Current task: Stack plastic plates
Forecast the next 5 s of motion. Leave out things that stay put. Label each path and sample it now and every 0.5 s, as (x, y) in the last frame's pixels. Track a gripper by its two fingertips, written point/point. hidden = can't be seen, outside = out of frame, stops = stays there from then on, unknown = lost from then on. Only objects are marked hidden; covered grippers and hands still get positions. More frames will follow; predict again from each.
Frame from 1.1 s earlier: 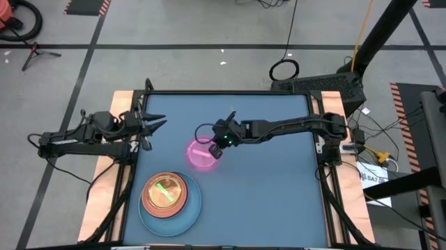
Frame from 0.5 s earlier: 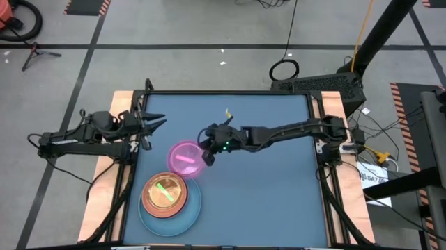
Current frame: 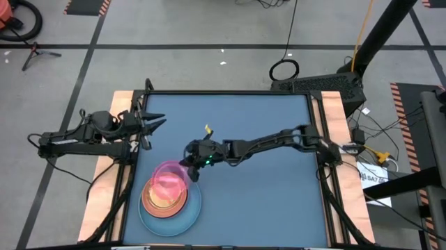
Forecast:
translucent pink plastic plate: (171, 180) (168, 189) (169, 191) (169, 191) (167, 191) stops
robot's left gripper: (165, 115)/(166, 120) (165, 115)/(167, 120) (168, 123)/(169, 127) (180, 144)/(180, 147) (181, 144)/(181, 147) (180, 148)/(180, 151) (173, 148)/(173, 152) (171, 143)/(171, 147) (172, 141)/(173, 145) stops
robot's right gripper: (180, 163)/(180, 163) (178, 170)/(179, 166) (185, 173)/(185, 168) (192, 184)/(192, 182) (188, 185)/(188, 185) (187, 187)/(187, 187) (245, 160)/(245, 160) (275, 143)/(275, 143) (281, 141)/(281, 141) stops

